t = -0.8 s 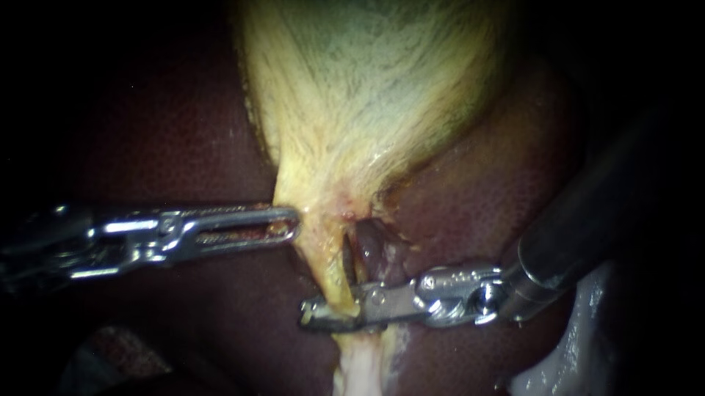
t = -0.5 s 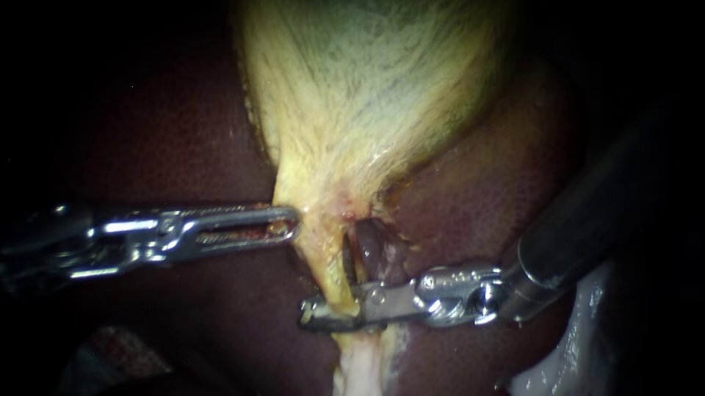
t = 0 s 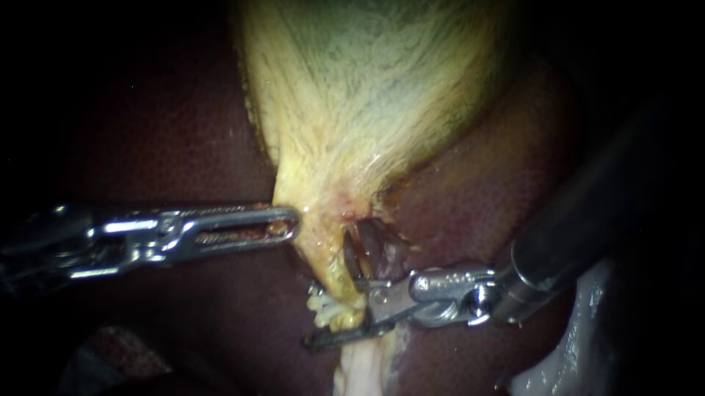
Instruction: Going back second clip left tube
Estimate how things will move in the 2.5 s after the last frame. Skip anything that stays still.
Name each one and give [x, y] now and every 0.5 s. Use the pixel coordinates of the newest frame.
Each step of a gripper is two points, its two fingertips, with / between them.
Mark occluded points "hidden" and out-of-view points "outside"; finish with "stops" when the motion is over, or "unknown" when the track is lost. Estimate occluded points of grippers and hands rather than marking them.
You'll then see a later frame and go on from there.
yellow cystic duct tube: [332, 265] [330, 265] [328, 266] [327, 266] [333, 266] [346, 267]
left gripper: [298, 223]/[294, 217] [298, 223]/[293, 217] [296, 223]/[292, 216] [297, 220]/[293, 214] [308, 218]/[304, 211] [331, 218]/[326, 211]
right gripper: [312, 288]/[304, 344] [326, 269]/[312, 330] [349, 268]/[344, 332] [387, 254]/[388, 319] [423, 225]/[427, 294] [428, 222]/[433, 290]

